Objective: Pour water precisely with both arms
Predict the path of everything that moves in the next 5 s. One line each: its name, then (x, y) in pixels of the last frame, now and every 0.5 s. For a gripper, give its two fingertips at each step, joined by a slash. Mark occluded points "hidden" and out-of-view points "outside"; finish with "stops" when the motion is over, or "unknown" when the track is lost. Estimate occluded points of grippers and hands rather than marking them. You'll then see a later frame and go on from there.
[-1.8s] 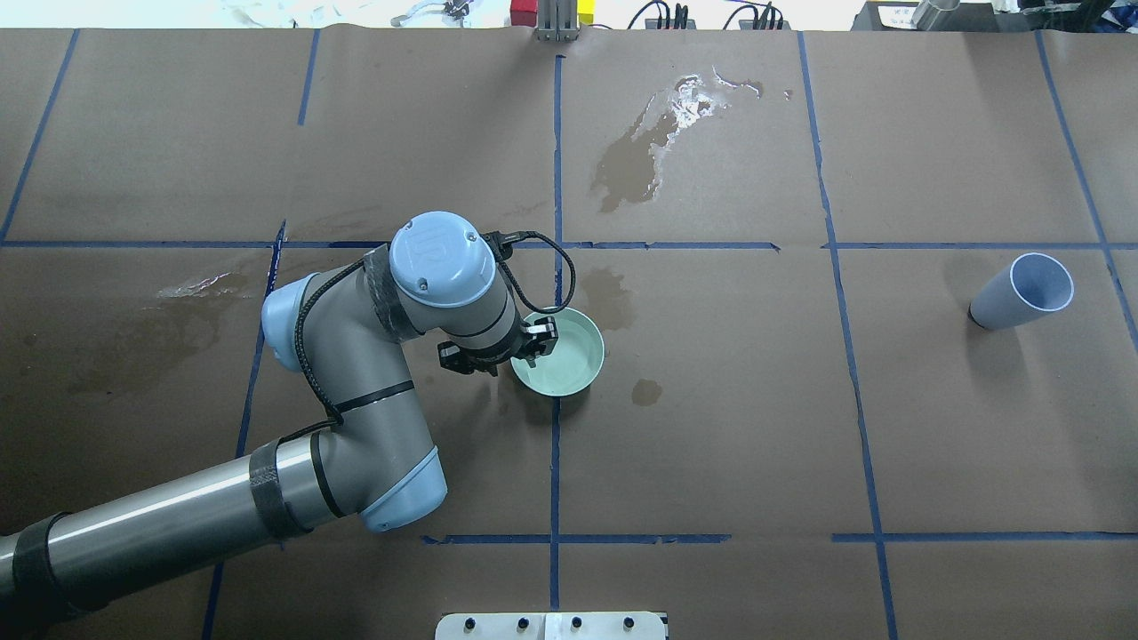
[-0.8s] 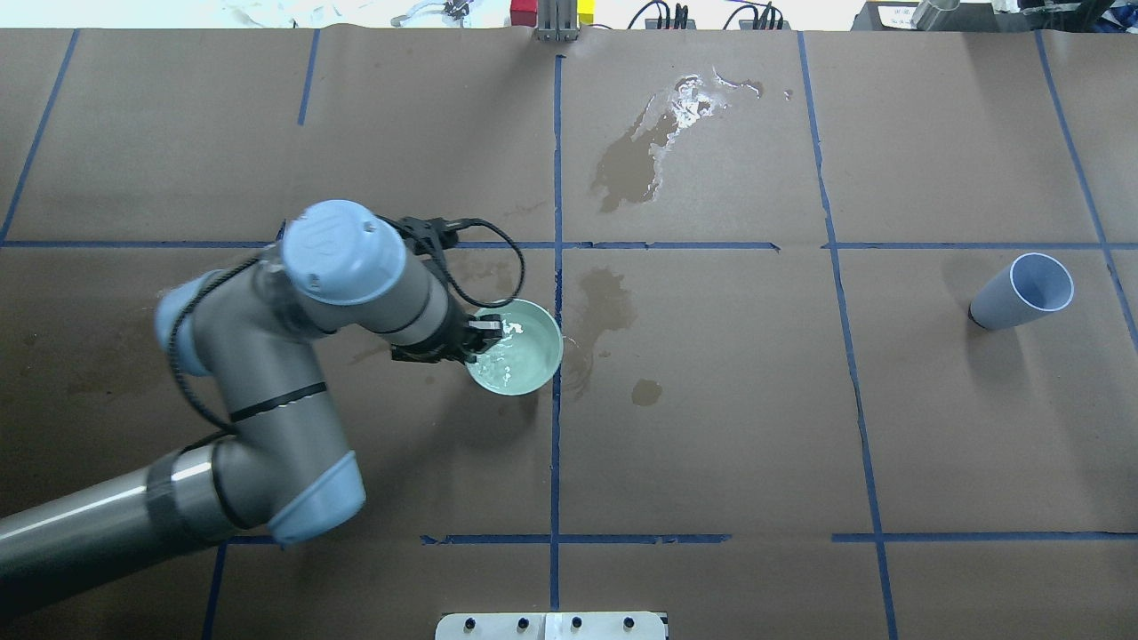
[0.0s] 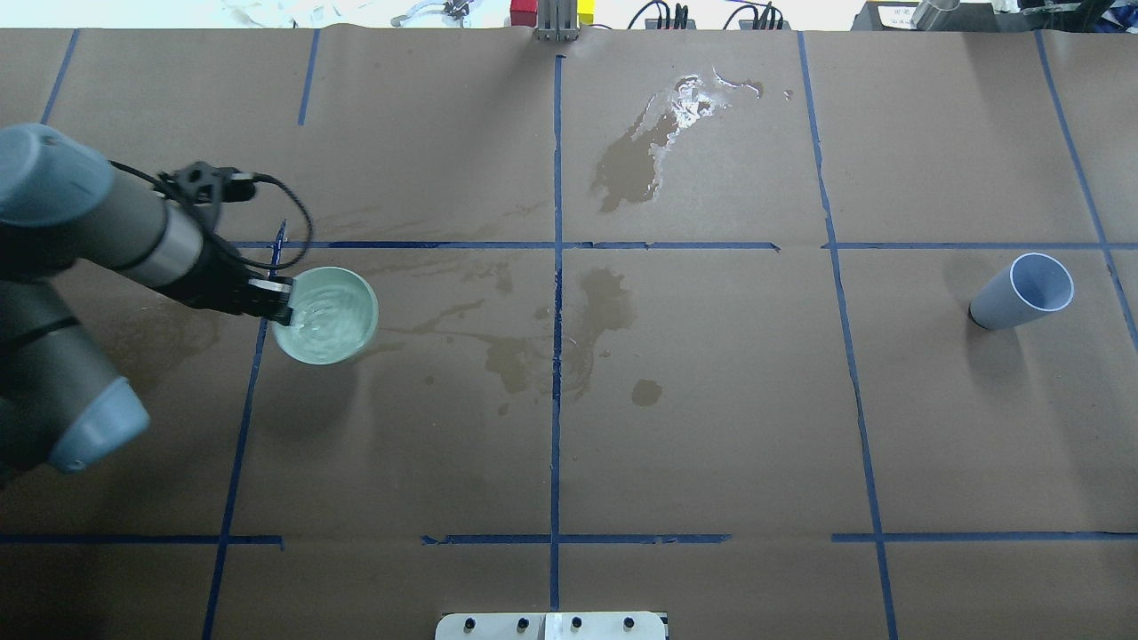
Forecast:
light green bowl: (325, 315) (209, 306) (143, 322) (116, 341) (110, 344) (104, 347) stops
robot's left gripper: (291, 319)/(292, 319) (176, 305)/(178, 306) (109, 317)/(110, 317) (84, 336)/(86, 337) (66, 343)/(68, 344) (23, 325)/(59, 329) outside outside outside outside outside

